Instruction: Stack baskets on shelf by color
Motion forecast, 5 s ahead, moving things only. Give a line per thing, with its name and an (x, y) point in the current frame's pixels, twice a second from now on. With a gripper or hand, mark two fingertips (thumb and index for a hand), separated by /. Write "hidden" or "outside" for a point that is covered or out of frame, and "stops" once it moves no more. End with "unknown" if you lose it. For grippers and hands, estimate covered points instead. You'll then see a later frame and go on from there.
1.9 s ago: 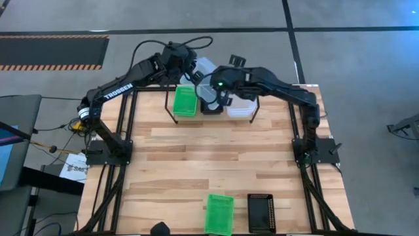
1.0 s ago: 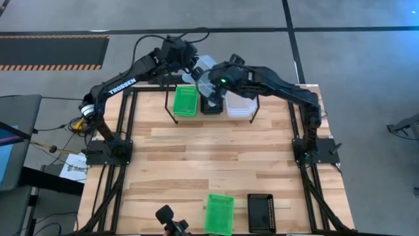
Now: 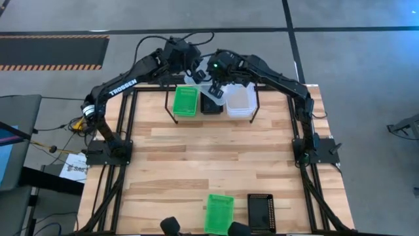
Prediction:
robot's left gripper: (203, 60)/(203, 60) (198, 48)/(199, 49) (196, 53)/(196, 54) (196, 57)/(196, 57) (201, 61)/(201, 61) (201, 58)/(201, 58) (200, 60)/(200, 60) stops
robot's right gripper: (220, 73)/(220, 72) (220, 71)/(220, 71) (219, 74)/(220, 71) (224, 75)/(228, 65) (223, 75)/(228, 66) (221, 72)/(226, 64) (219, 76)/(223, 68) (240, 83)/(245, 76) (242, 83)/(247, 76) (259, 85)/(266, 81) (227, 88)/(232, 83)

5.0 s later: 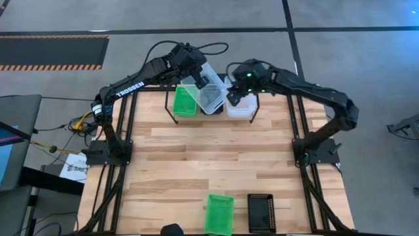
clear plastic bin: (205, 88) (205, 88) (208, 89) (209, 89) (221, 75) (260, 54) (246, 75) (238, 86) (239, 84) (241, 82) (237, 88)
robot's left gripper: (200, 63)/(200, 63) (201, 64)/(201, 64) (206, 65)/(206, 65) (210, 68)/(212, 74) (175, 77)/(180, 84) (158, 104)/(161, 107) (155, 125)/(155, 125) (159, 125)/(159, 125) stops
robot's right gripper: (227, 88)/(232, 83) (220, 91)/(224, 86) (222, 91)/(222, 91) (222, 89)/(222, 89) (233, 76)/(233, 76) (271, 60)/(271, 60) (258, 91)/(258, 91) (248, 101)/(248, 101) (255, 94)/(255, 94) (256, 94)/(256, 94) (251, 100)/(251, 100)

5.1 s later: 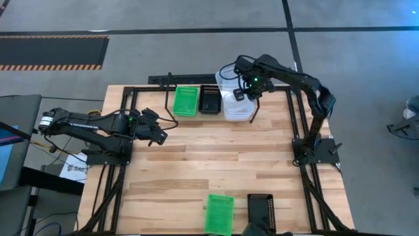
robot's right gripper: (251, 101)/(251, 101) (253, 101)/(253, 101) (255, 103)/(255, 103) (253, 103)/(256, 102) (250, 91)/(255, 90) (244, 70)/(245, 70) (238, 73)/(238, 73) (238, 68)/(238, 68) (236, 71)/(236, 71) (242, 76)/(242, 76) (237, 86)/(237, 86)

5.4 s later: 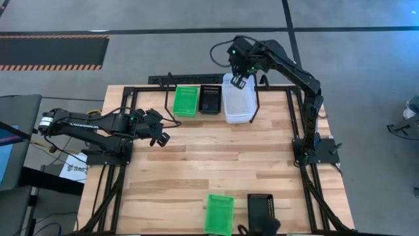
hand on the right: outside outside (265, 233)/(274, 226) (267, 233)/(276, 223) (268, 232)/(276, 220) (268, 231)/(275, 220) outside outside outside outside (269, 229)/(275, 214)
robot's right gripper: (241, 72)/(242, 69) (238, 72)/(239, 72) (238, 72)/(238, 72) (244, 76)/(245, 72) (243, 77)/(246, 71) (244, 82)/(246, 76) (244, 79)/(244, 79) (246, 80)/(246, 80) (247, 81)/(247, 81) (247, 79)/(247, 78) (244, 77)/(245, 70)

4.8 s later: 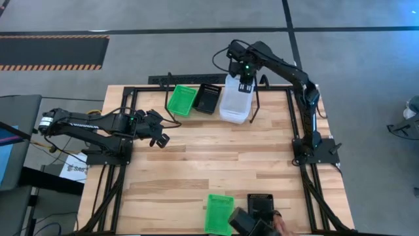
robot's right gripper: (246, 82)/(247, 77) (239, 84)/(241, 79) (239, 100)/(239, 100) (249, 104)/(249, 104) (257, 92)/(257, 92) (238, 87)/(238, 87) (226, 121)/(226, 121) (237, 160)/(237, 159) (228, 188)/(229, 185) (227, 196)/(229, 188) (227, 200)/(228, 192)

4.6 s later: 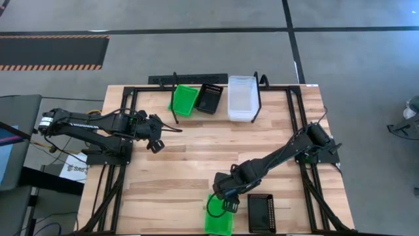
green plastic basket: (219, 214) (219, 214) (219, 214) (218, 210) (208, 184) (205, 130) (205, 121) (204, 112) (203, 108) (197, 108) (190, 107)
robot's left gripper: (160, 132)/(160, 132) (160, 132)/(160, 132) (160, 132)/(160, 132) (160, 133)/(160, 133) (172, 131)/(172, 131) (179, 111)/(179, 111) (185, 116)/(185, 117) (187, 102)/(190, 106) (191, 101)/(195, 106) (186, 98)/(191, 103) (183, 97)/(186, 100)
robot's right gripper: (227, 199)/(229, 191) (225, 201)/(227, 193) (228, 201)/(229, 194) (226, 199)/(227, 192) (217, 179)/(217, 179) (224, 107)/(224, 107) (227, 82)/(228, 82) (221, 93)/(222, 93) (222, 94)/(222, 93) (211, 97)/(211, 97) (203, 98)/(204, 97)

